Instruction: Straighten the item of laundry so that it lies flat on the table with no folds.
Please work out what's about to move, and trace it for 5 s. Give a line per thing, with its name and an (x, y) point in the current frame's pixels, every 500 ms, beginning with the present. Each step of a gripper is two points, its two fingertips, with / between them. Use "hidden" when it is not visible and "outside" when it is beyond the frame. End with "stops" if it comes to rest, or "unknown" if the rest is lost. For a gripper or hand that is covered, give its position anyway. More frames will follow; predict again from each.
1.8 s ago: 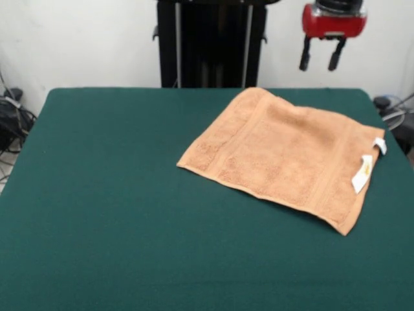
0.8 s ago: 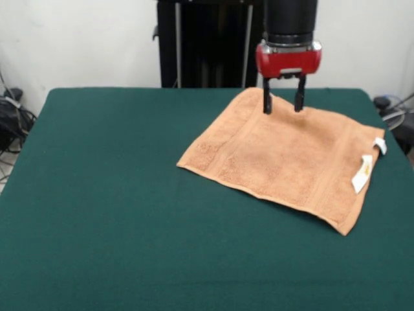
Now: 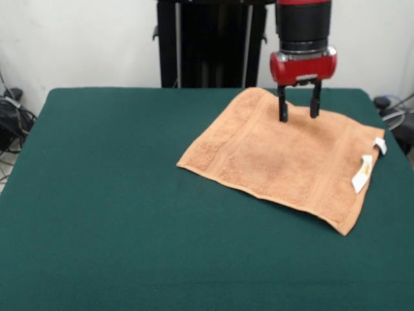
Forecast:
red gripper with black fingers: (283, 121)/(314, 117) (285, 142)/(315, 137) (290, 162)/(319, 155) (304, 167)/(332, 160) (312, 161)/(340, 154) (309, 161)/(336, 155) (300, 175)/(327, 169) (296, 182)/(322, 177) (297, 182)/(320, 178) (302, 182)/(316, 178) (303, 181)/(314, 178)

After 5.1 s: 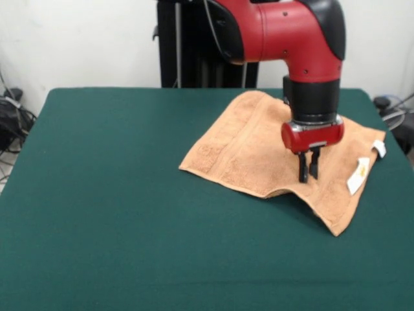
orange towel: (290, 155) (290, 155) (292, 166) (298, 187) (305, 204) (307, 211) stops
red gripper with black fingers: (303, 181)/(314, 178) (303, 181)/(314, 178) (307, 189)/(318, 183) (316, 206)/(329, 201) (326, 220)/(340, 214) (327, 224)/(355, 217) (327, 225)/(362, 217) (328, 223)/(364, 215) (325, 213)/(362, 205) (294, 200)/(331, 193) (287, 190)/(321, 184)

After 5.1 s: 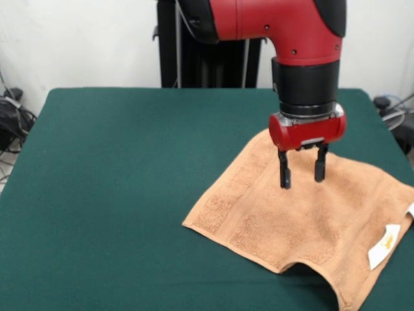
red gripper with black fingers: (285, 187)/(319, 181) (276, 190)/(309, 183) (252, 205)/(281, 198) (252, 207)/(281, 200) (251, 206)/(280, 199) (227, 190)/(258, 184) (179, 159)/(214, 156) (167, 151)/(204, 149) (183, 163)/(218, 159) (210, 189)/(241, 181) (217, 197)/(246, 188)

